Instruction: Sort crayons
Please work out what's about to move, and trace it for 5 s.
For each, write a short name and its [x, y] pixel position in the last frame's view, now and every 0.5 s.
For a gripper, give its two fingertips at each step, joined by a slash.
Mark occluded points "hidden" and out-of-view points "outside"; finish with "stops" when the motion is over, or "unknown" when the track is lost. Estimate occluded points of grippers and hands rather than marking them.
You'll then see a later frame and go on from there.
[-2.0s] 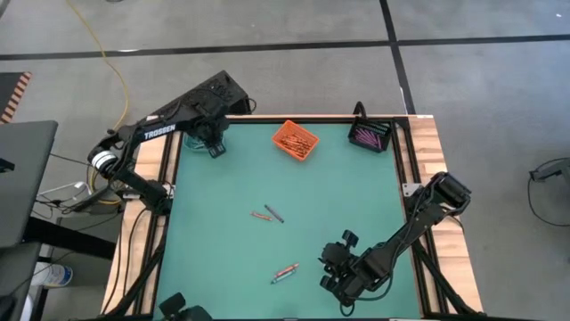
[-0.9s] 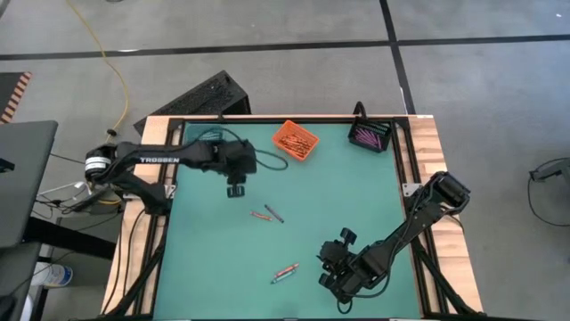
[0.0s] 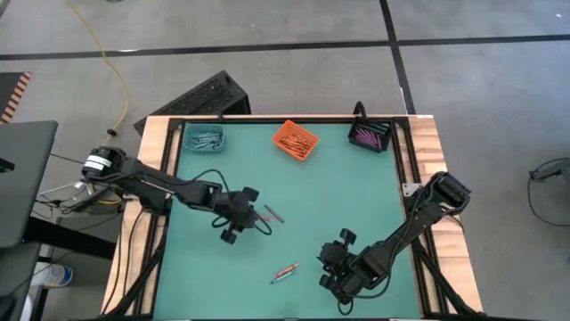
orange crayon: [261, 216] [261, 216] [263, 217] [267, 223] [282, 239] [291, 267] [292, 283] [292, 287] [290, 270] [289, 231] [289, 191]
robot's left gripper: [258, 221]/[255, 227] [261, 215]/[259, 221] [260, 218]/[260, 219] [261, 221]/[261, 221] [280, 239]/[280, 239] [288, 261]/[288, 261] [289, 278]/[289, 278] [291, 279]/[291, 279] [292, 271]/[292, 271] [270, 252]/[270, 252] [256, 254]/[256, 254]
robot's right gripper: [318, 256]/[322, 247] [317, 254]/[321, 246] [317, 255]/[321, 246] [317, 255]/[321, 246] [306, 254]/[308, 245] [298, 263]/[300, 253] [294, 287]/[294, 277] [290, 294]/[290, 286] [288, 279]/[288, 279] [282, 233]/[282, 233] [278, 186]/[278, 186]

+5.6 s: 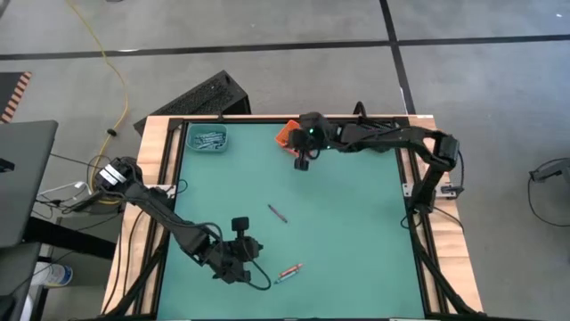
purple crayon: [278, 213] [278, 213] [278, 213] [278, 213] [278, 213] [278, 213] [278, 213] [279, 213] [282, 218] [286, 227] [291, 237]
robot's left gripper: [263, 248]/[263, 248] [269, 229]/[269, 230] [268, 214]/[268, 221] [272, 209]/[271, 217] [274, 208]/[272, 216] [277, 209]/[274, 216] [279, 209]/[276, 216] [278, 211]/[275, 218] [274, 217]/[274, 217] [279, 222]/[279, 222] [286, 239]/[286, 239]
robot's right gripper: [285, 146]/[285, 146] [295, 135]/[295, 135] [296, 136]/[298, 132] [296, 144]/[298, 137] [313, 186]/[313, 178] [325, 237]/[325, 228] [332, 260]/[333, 250] [337, 267]/[338, 257] stops

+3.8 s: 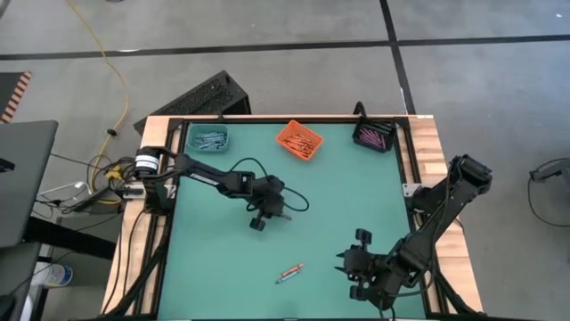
purple crayon: [281, 214] [285, 224] [289, 233] [293, 243] [300, 248] [307, 254] [314, 259] [320, 259] [321, 255] stops
robot's left gripper: [276, 215]/[275, 217] [275, 219]/[275, 219] [283, 234]/[283, 234] [292, 243]/[292, 243] [299, 248]/[299, 248] [301, 252]/[301, 252] [313, 258]/[313, 258] [318, 261]/[318, 261] [320, 253]/[320, 253] stops
robot's right gripper: [336, 268]/[337, 258] [334, 264]/[336, 254] [334, 263]/[336, 253] [338, 266]/[339, 256] [342, 265]/[343, 256] [351, 266]/[352, 257] [347, 263]/[349, 254] [350, 261]/[352, 252] [352, 254]/[355, 244] stops

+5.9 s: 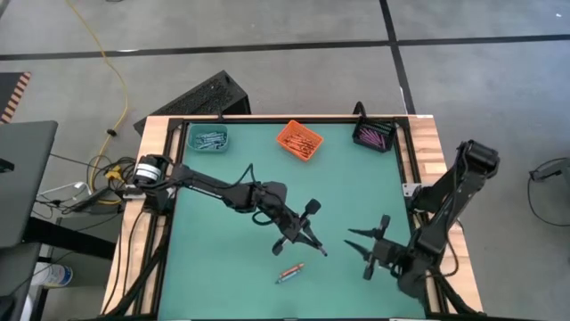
robot's right gripper: [345, 239]/[348, 230] [343, 234]/[346, 224] [336, 244]/[338, 233] [334, 247]/[335, 236] [337, 252]/[337, 240] [337, 251]/[337, 239] [330, 237]/[331, 226] [330, 255]/[329, 243] [327, 261]/[325, 244] [316, 261]/[315, 247] [314, 254]/[314, 253]

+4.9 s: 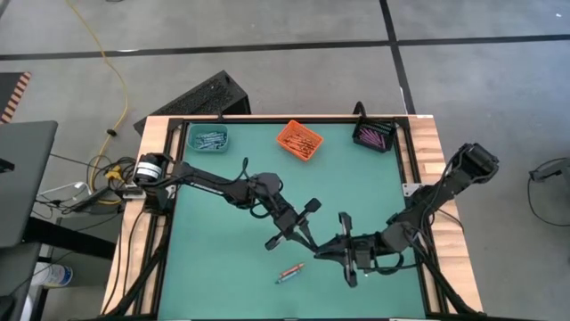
purple crayon: [316, 250] [317, 250] hidden hidden hidden hidden hidden hidden [370, 136] stops
robot's left gripper: [315, 249]/[315, 249] [320, 244]/[316, 248] [317, 208]/[310, 219] [295, 222]/[288, 231] [289, 239]/[283, 248] [286, 250]/[281, 259] [285, 253]/[281, 263] [284, 257]/[280, 268] [280, 265]/[276, 276] stops
robot's right gripper: [315, 256]/[315, 253] [314, 252]/[314, 252] [320, 223]/[320, 223] [340, 166]/[340, 166] [358, 138]/[358, 138] [368, 128]/[368, 128] [364, 130]/[367, 126] [343, 144]/[346, 139] [331, 230]/[328, 223] [313, 266]/[310, 258] [302, 265]/[299, 258]

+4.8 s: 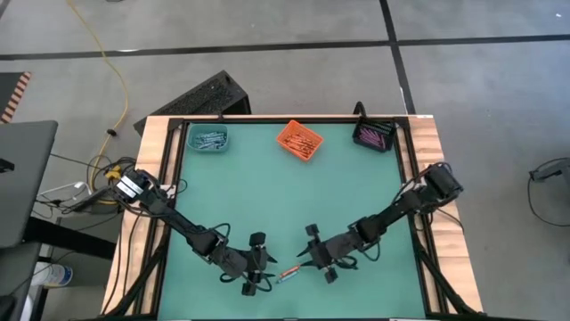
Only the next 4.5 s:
orange crayon: [291, 269] [291, 269] [293, 266] [295, 263] [297, 223] [298, 159] [298, 140] stops
robot's left gripper: [277, 264]/[275, 276] [276, 264]/[275, 276] [277, 264]/[275, 276] [276, 264]/[275, 276] [276, 264]/[275, 275] [276, 262]/[275, 274] [279, 261]/[279, 272] [278, 269]/[278, 280] [278, 282]/[278, 295] [283, 281]/[284, 293]
robot's right gripper: [301, 265]/[298, 258] [303, 268]/[300, 261] [298, 270]/[295, 264] [298, 266]/[298, 265] [299, 228]/[299, 228] [303, 163]/[303, 163] [300, 140]/[300, 139] [300, 138]/[301, 136] [302, 147]/[306, 138] [303, 175]/[304, 166]

